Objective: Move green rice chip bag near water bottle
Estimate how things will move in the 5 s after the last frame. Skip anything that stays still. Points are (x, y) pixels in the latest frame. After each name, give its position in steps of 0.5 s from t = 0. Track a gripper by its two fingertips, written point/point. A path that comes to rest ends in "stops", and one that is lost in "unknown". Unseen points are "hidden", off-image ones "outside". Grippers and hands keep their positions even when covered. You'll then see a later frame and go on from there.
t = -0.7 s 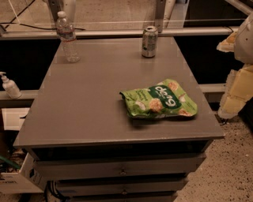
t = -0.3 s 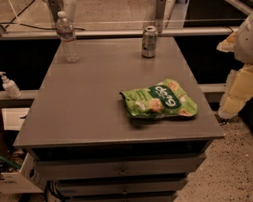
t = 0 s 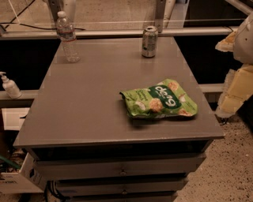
green rice chip bag: (159, 101) (159, 101) (159, 101) (159, 101) (159, 101) (159, 101) (159, 101) (157, 97) (153, 84) (147, 71) (135, 64)
robot gripper: (221, 115)/(216, 47) (197, 115)/(197, 55) (179, 117)/(181, 62) (164, 121)/(165, 70) (153, 123)/(155, 77) (146, 121)/(149, 83) (145, 115)/(146, 89) (143, 103)/(145, 85) (142, 86)/(144, 69) (138, 73)/(140, 57) (126, 66)/(127, 52)

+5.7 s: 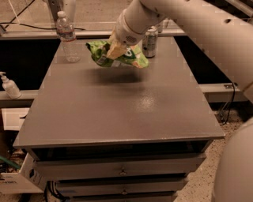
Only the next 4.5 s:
green rice chip bag: (117, 54) (113, 55) (108, 56) (105, 57) stops
robot gripper: (109, 57)/(109, 45) (104, 58)/(105, 46) (99, 59)/(100, 47) (96, 60)/(97, 48) (96, 61)/(97, 48) (96, 62)/(97, 48) (102, 74)/(98, 41) (108, 76)/(106, 37) (120, 79)/(122, 36) (129, 81)/(136, 37)

